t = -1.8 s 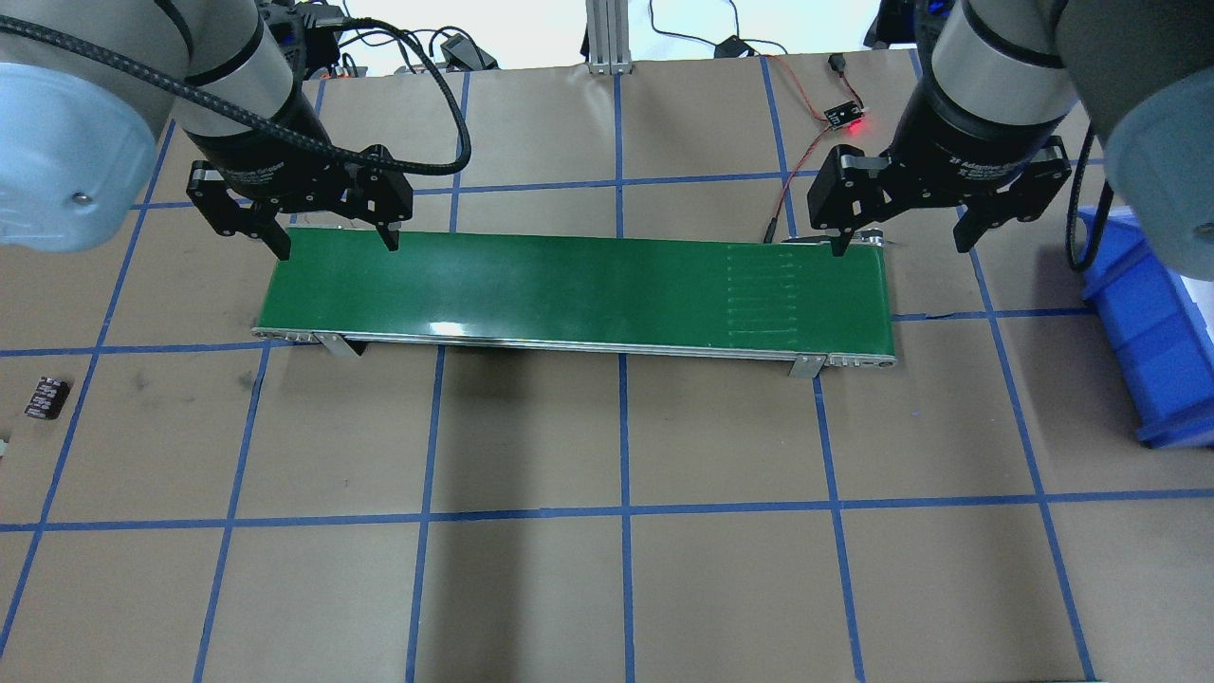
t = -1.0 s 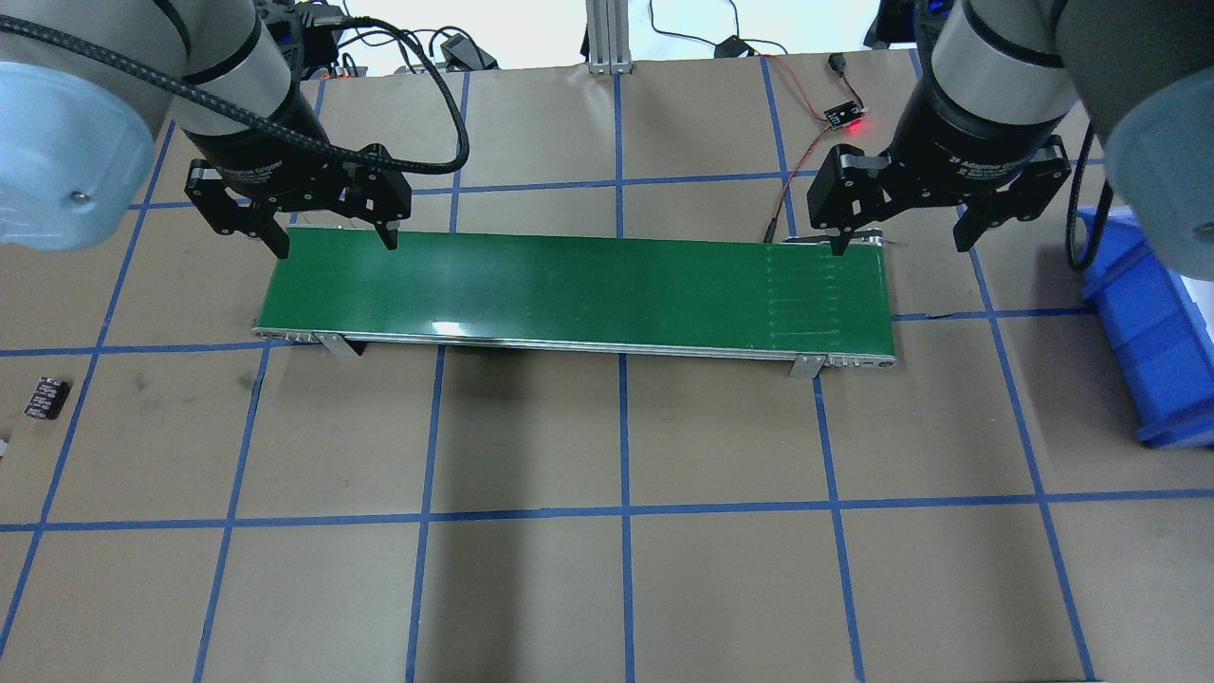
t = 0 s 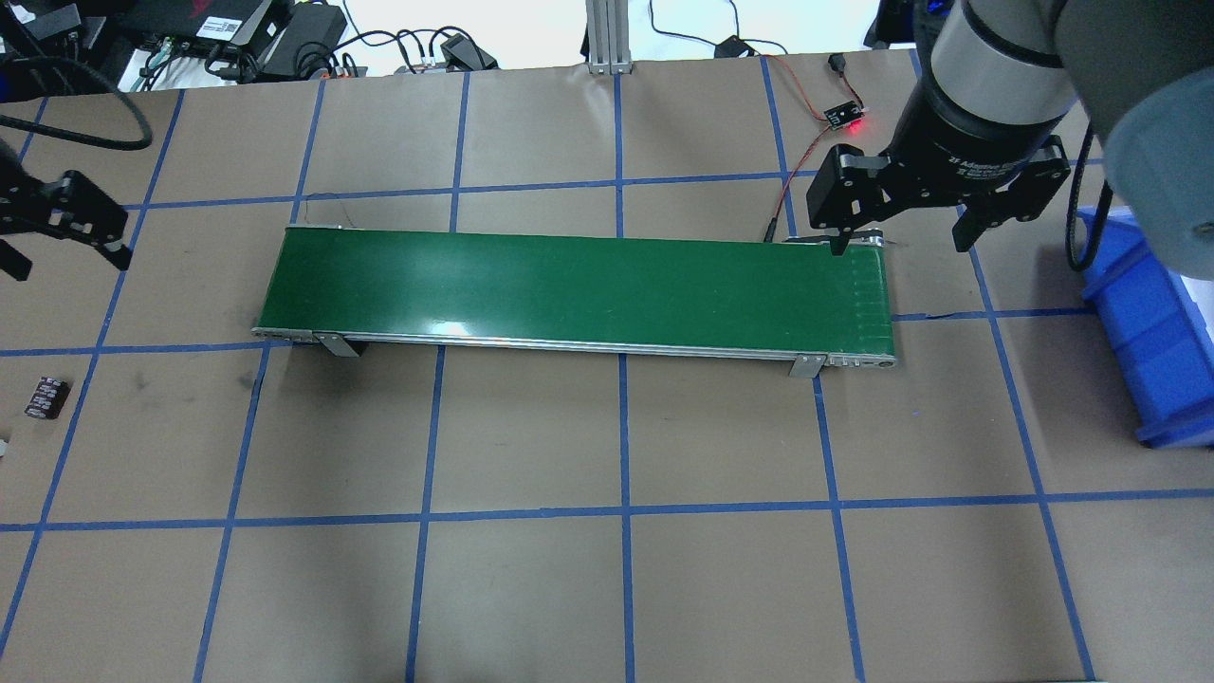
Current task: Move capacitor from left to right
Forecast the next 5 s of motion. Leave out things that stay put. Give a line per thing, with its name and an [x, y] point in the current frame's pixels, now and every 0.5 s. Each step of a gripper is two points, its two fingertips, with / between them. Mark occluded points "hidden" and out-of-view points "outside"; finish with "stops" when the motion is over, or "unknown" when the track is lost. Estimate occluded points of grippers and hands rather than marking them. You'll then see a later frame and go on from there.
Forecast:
small black capacitor: [47, 398] [47, 398] [47, 398] [47, 398] [47, 398] [47, 398] [40, 397] [50, 369] [136, 321] [220, 286] [284, 260]
robot's left gripper: [49, 266]/[143, 256] outside/[34, 292] outside/[43, 335] [0, 366]/[61, 376] [7, 380]/[65, 390] [16, 386]/[64, 394] [34, 392]/[55, 395] [26, 370]/[49, 372] [132, 309]/[159, 309] [235, 266]/[260, 266] [272, 251]/[296, 251]

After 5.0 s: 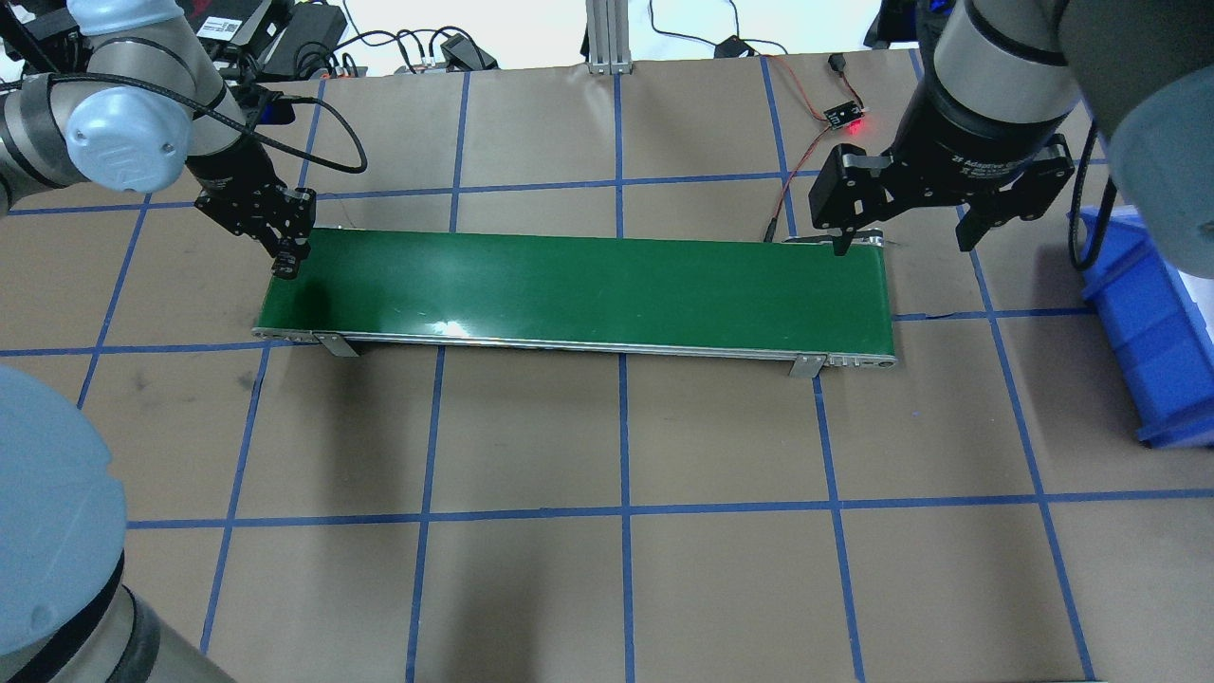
small black capacitor: [288, 258] [301, 261] [313, 264] [329, 269] [373, 273] [400, 275] [435, 277] [472, 277] [506, 278] [540, 279] [576, 281]
robot's left gripper: [274, 251]/[298, 251] [285, 239]/[309, 240] [300, 255]/[324, 256] [306, 264]/[332, 264] [302, 240]/[373, 239] [261, 212]/[356, 211] [249, 199]/[351, 198] [256, 198]/[356, 195] [258, 183]/[358, 179] [269, 181]/[367, 175] [269, 178]/[367, 172]
robot's right gripper: [843, 245]/[955, 242] [845, 235]/[959, 232] [816, 194]/[921, 195] [781, 180]/[869, 181] [768, 224]/[846, 224] [767, 245]/[839, 242] [770, 265]/[835, 261] [764, 275]/[826, 277] stops

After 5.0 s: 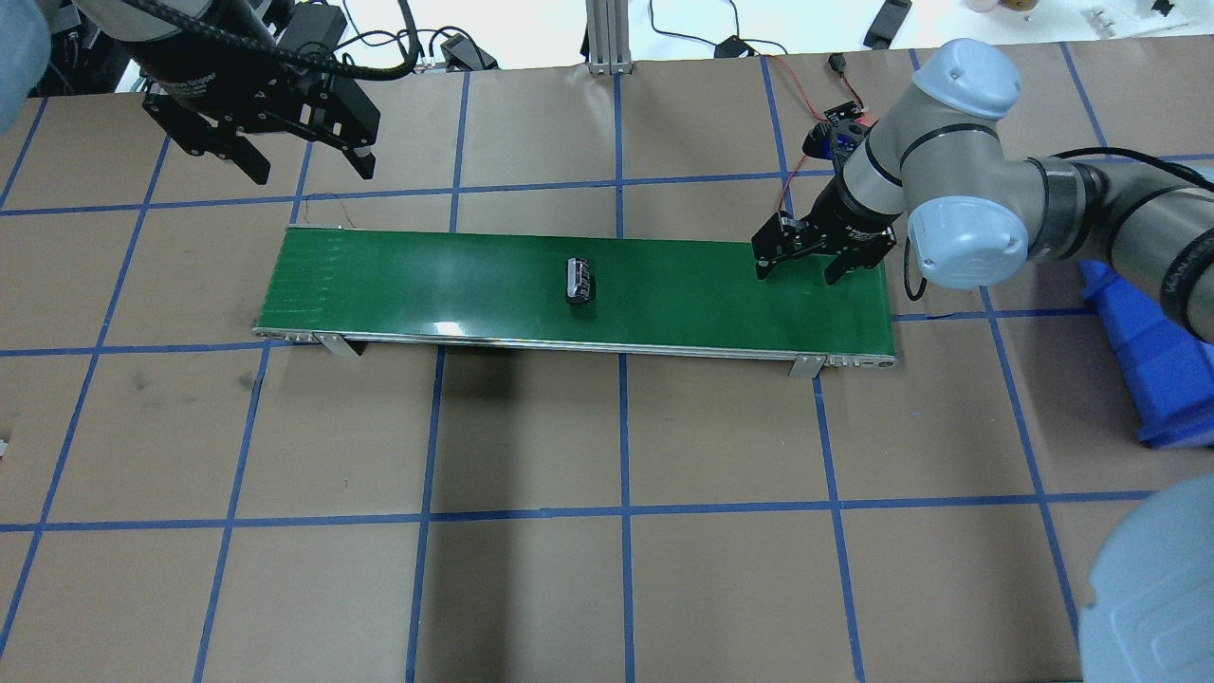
small black capacitor: [579, 281] [606, 281] [649, 282] [687, 284] [722, 286] [756, 288] [793, 290] [861, 262] [1048, 214] [1211, 240] [1204, 270]
robot's right gripper: [762, 269]/[825, 274] [761, 268]/[824, 274] [760, 268]/[823, 275] [758, 265]/[822, 274] [743, 266]/[806, 277] [736, 271]/[798, 282] [775, 292]/[814, 296] [833, 267]/[860, 267] [1029, 219]/[1058, 212] outside [1201, 291]/outside

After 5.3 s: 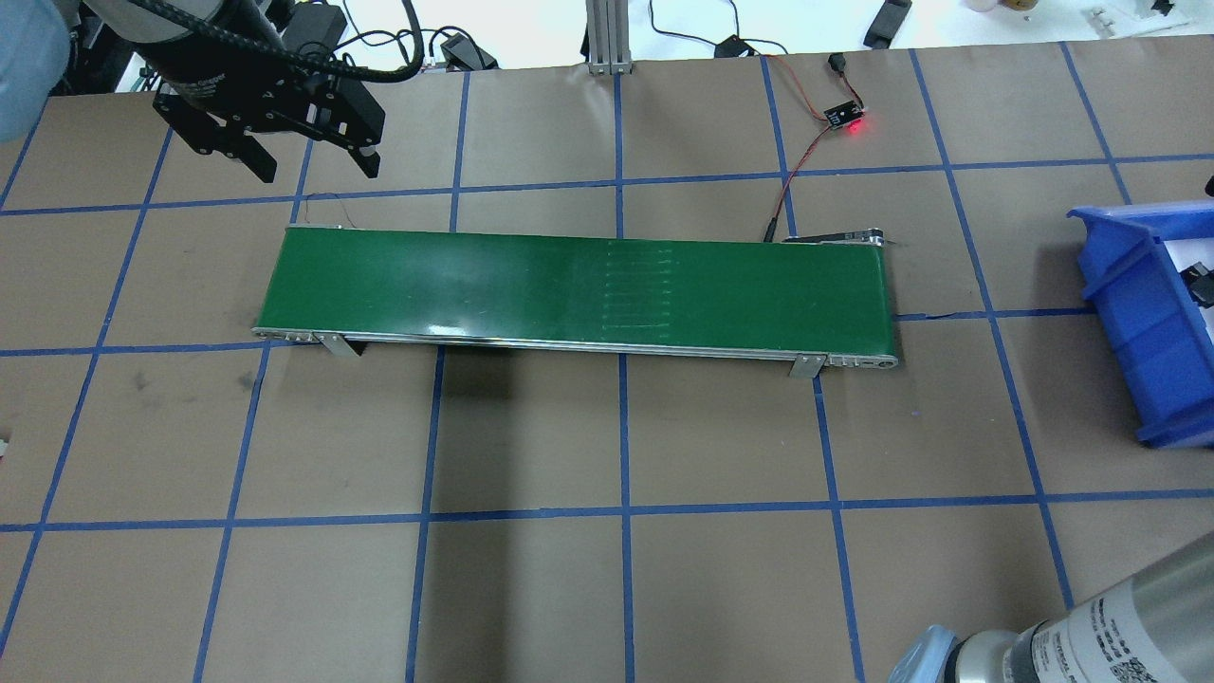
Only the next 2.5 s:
robot's right gripper: [1191, 295]/[1211, 283] [1211, 270]/outside [1130, 221]/[1205, 186] [901, 218]/[999, 198] [778, 255]/[885, 237] [793, 235]/[900, 223]

